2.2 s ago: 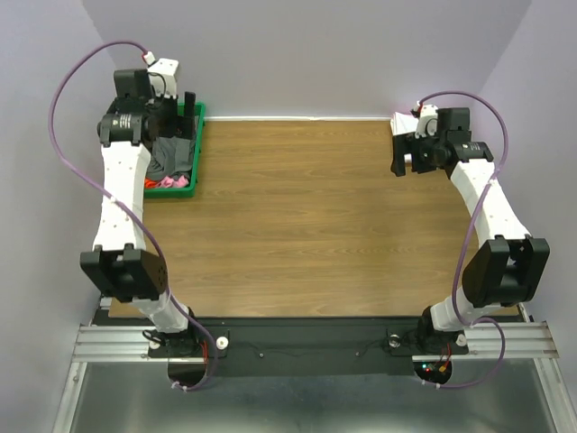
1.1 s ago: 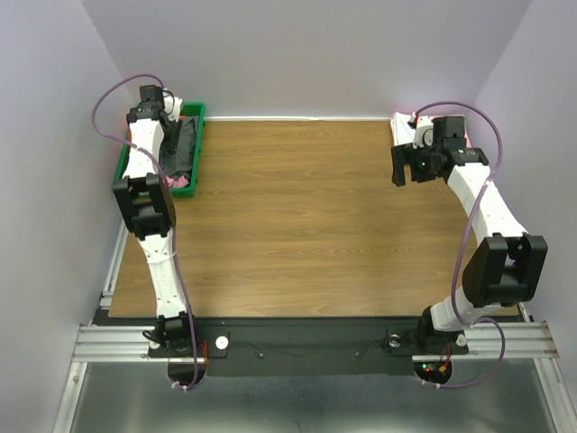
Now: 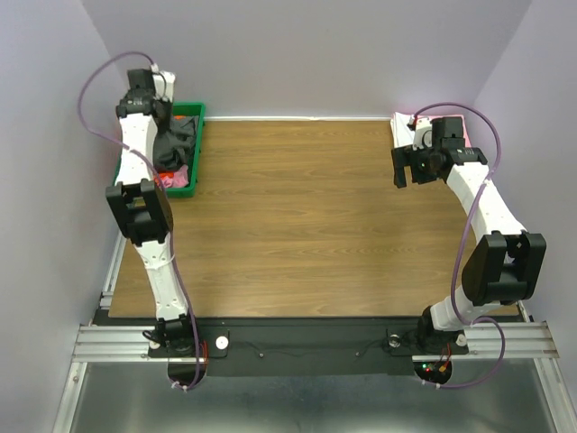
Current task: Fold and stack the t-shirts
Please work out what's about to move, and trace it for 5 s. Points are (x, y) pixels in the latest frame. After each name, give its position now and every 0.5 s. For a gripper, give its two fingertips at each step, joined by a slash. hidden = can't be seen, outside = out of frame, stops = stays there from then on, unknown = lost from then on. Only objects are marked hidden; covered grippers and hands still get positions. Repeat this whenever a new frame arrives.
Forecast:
dark grey t-shirt: (171, 143) (214, 92) (319, 146) (349, 243) (349, 243) (338, 236) (326, 229) stops
robot's left gripper: (163, 130)/(163, 130) (209, 18)/(209, 18) (266, 47)/(278, 57) (207, 180)/(227, 184) (279, 194)/(292, 210) (276, 210)/(276, 210) (217, 217)/(229, 225) (265, 186)/(274, 195) (276, 192)/(282, 196) (280, 197)/(282, 198) (283, 197)/(283, 197)
robot's right gripper: (396, 181)/(424, 175) (397, 176)/(426, 170) (408, 175)/(437, 172) (406, 193)/(433, 187) (416, 233)/(442, 230) (423, 251)/(435, 250) (424, 232)/(427, 231) (422, 232)/(432, 231) (425, 232)/(435, 232) (427, 232)/(437, 233) (434, 236)/(434, 236)

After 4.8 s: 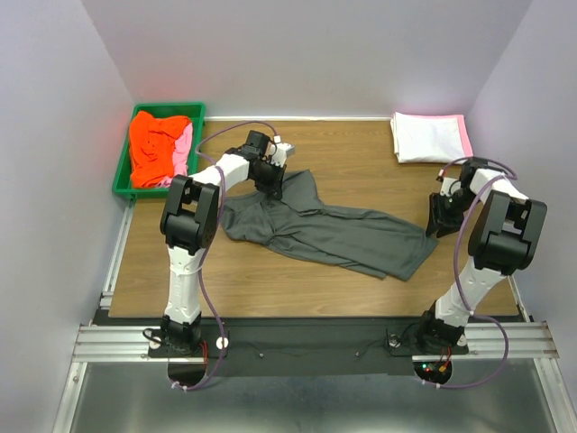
dark grey t-shirt: (323, 228) (323, 228) (320, 227) (316, 225) (313, 223) (305, 221) stops
robot's left gripper: (282, 197)/(282, 197) (284, 186)/(284, 186) (269, 170)/(269, 170) (263, 171)/(263, 171) (262, 159)/(262, 159) (245, 185)/(245, 185) (242, 205)/(242, 205) (242, 202)/(242, 202) (242, 198)/(242, 198) stops
robot's right gripper: (428, 235)/(437, 236) (434, 232)/(434, 232) (437, 212)/(439, 213) (416, 229)/(430, 233) (420, 222)/(420, 222) (418, 234)/(424, 235) (414, 237)/(422, 240) (411, 244)/(417, 247) (409, 245)/(415, 248) (409, 239)/(414, 242) (409, 240)/(412, 241)

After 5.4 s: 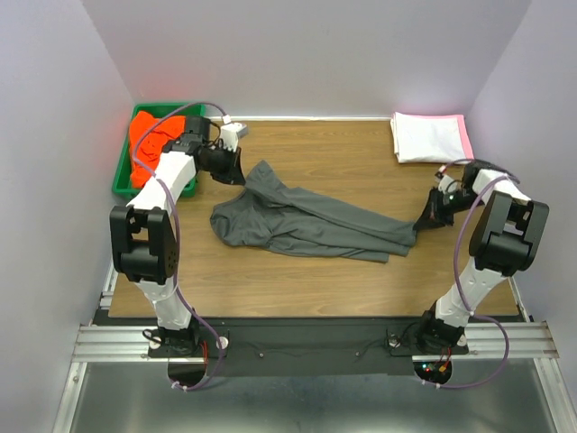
dark grey t-shirt: (304, 219) (334, 190) (331, 160) (329, 200) (327, 200) (325, 201) (325, 201) (325, 201) (318, 182) (313, 166) (316, 181)
robot's left gripper: (245, 182)/(245, 182) (235, 112)/(235, 112) (220, 127)/(220, 127) (226, 186)/(226, 186) (228, 186)/(228, 186) (228, 189)/(228, 189) (228, 191)/(228, 191) (228, 190)/(228, 190) (228, 179)/(228, 179) (204, 88)/(204, 88) (211, 169)/(211, 169)
robot's right gripper: (414, 229)/(414, 229) (441, 154)/(441, 154) (443, 158)/(443, 158) (415, 223)/(415, 223) (398, 216)/(405, 218) (399, 228)/(406, 230) (397, 226)/(403, 227) (397, 233)/(403, 233) (403, 213)/(403, 213) (430, 119)/(430, 119) (410, 209)/(410, 209)

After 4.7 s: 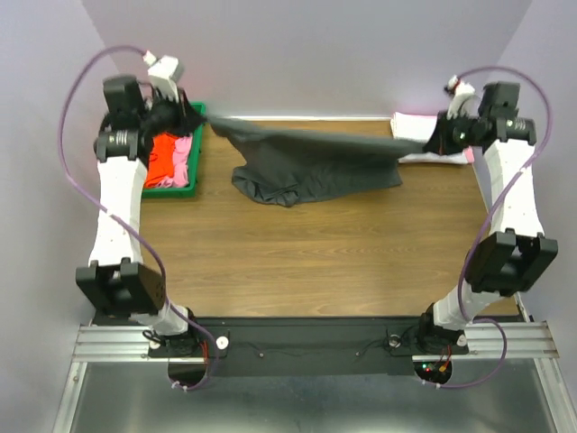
dark grey t-shirt: (311, 161) (319, 193) (317, 202) (314, 204) (314, 204) (314, 204) (313, 201) (308, 155) (302, 131) (302, 109) (299, 111)
robot's left gripper: (205, 118)/(205, 118) (207, 180)/(207, 180) (212, 189)/(212, 189) (221, 190)/(221, 190) (220, 192)/(220, 192) (220, 193)/(220, 193) (220, 194)/(220, 194) (199, 85)/(199, 85) (178, 86)/(178, 86) (143, 6)/(143, 6) (164, 43)/(164, 43)
robot's right gripper: (424, 148)/(424, 148) (404, 230)/(404, 230) (402, 234)/(409, 232) (385, 225)/(391, 220) (379, 230)/(383, 225) (380, 232)/(383, 229) (384, 232)/(384, 232) (419, 109)/(419, 109) (443, 91)/(443, 91) (473, 36)/(473, 36) (451, 60)/(451, 60)

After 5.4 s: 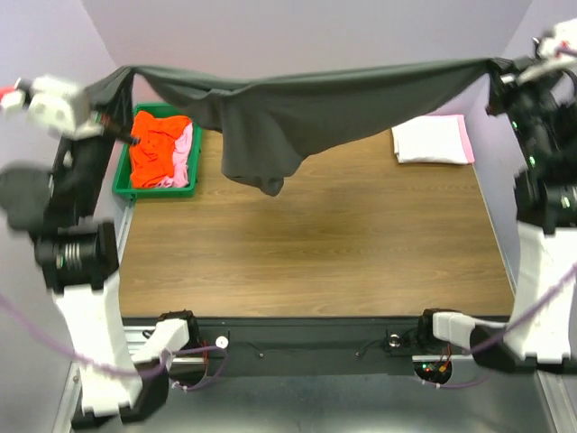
dark grey t-shirt: (296, 112) (311, 176) (314, 241) (316, 248) (305, 216) (305, 214) (304, 220) (304, 227) stops
robot's left gripper: (129, 65)/(129, 65) (96, 85)/(96, 85) (193, 155)/(193, 155) (218, 175)/(218, 175) (224, 139)/(224, 139) (226, 140)/(226, 140) (221, 155)/(221, 155) (221, 201)/(221, 201) (223, 210)/(223, 210) stops
robot's right gripper: (501, 55)/(501, 55) (532, 66)/(532, 66) (418, 155)/(418, 155) (398, 176)/(398, 176) (399, 160)/(399, 160) (401, 153)/(401, 153) (406, 156)/(406, 156) (403, 183)/(403, 183) (402, 190)/(402, 190) (403, 196)/(403, 196) (402, 201)/(402, 201)

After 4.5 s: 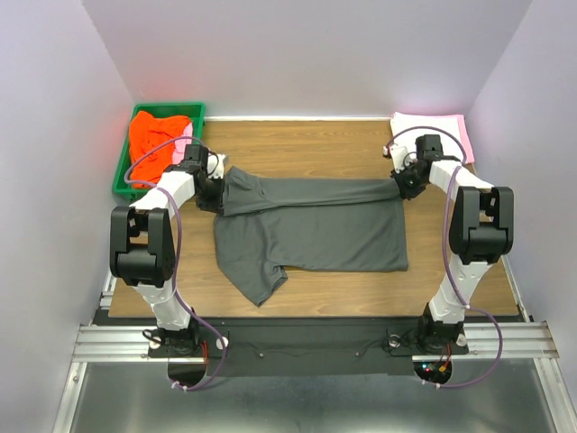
robot's left gripper: (222, 212)/(222, 212) (220, 212)/(220, 212) (217, 212)/(224, 213) (216, 161)/(228, 163) (220, 171)/(234, 172) (225, 179)/(236, 179) (231, 171)/(237, 171) (219, 168)/(219, 168) (218, 172)/(221, 172) (208, 159)/(215, 159) (235, 193)/(241, 196)
robot's right gripper: (403, 196)/(403, 196) (402, 201)/(402, 201) (396, 211)/(407, 202) (396, 181)/(408, 179) (393, 191)/(403, 192) (392, 196)/(395, 196) (391, 188)/(397, 189) (397, 185)/(397, 185) (393, 183)/(399, 185) (404, 179)/(415, 178) (383, 201)/(391, 196)

